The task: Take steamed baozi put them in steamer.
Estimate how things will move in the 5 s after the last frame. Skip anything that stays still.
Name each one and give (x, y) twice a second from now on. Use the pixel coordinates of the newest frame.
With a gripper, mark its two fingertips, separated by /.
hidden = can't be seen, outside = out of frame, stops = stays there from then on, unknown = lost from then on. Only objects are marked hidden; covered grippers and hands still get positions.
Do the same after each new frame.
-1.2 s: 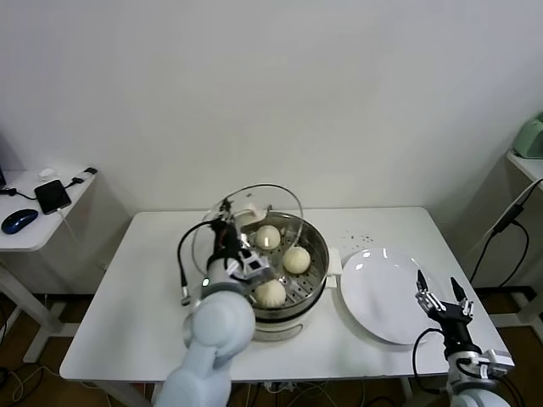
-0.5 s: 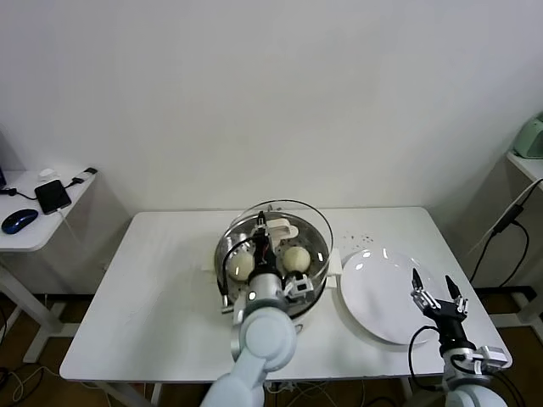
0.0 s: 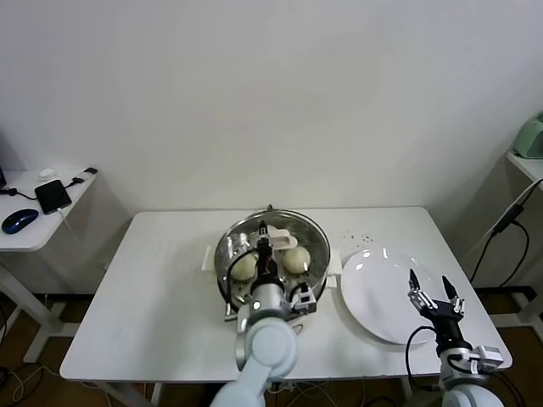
robot's left gripper: (263, 220)/(264, 223) (263, 223)/(264, 226) (262, 224)/(262, 227) (262, 226)/(262, 229) (266, 222)/(270, 238) (258, 222)/(267, 247) (239, 225)/(250, 251) (185, 224)/(207, 247) (155, 265)/(191, 278) (172, 314)/(209, 322) (177, 323)/(215, 329)
robot's right gripper: (441, 280)/(409, 272) (438, 280)/(406, 273) (437, 281)/(405, 274) (436, 282)/(404, 275) (436, 282)/(404, 275) (435, 283)/(403, 276) (424, 285)/(393, 279) (403, 288)/(371, 286) (400, 302)/(367, 302) (398, 312)/(364, 314) (397, 323)/(363, 326)

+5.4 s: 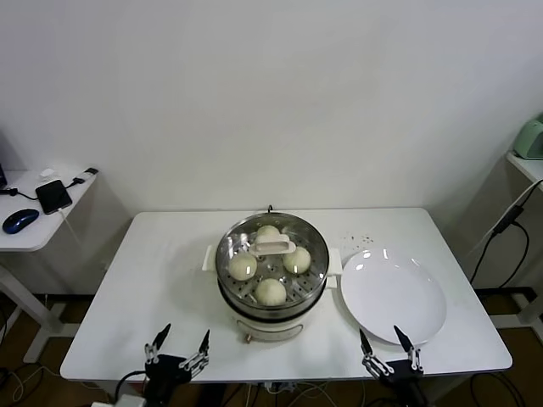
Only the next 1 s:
robot's left gripper: (172, 324)/(210, 330) (160, 326)/(199, 331) (162, 329)/(200, 335)

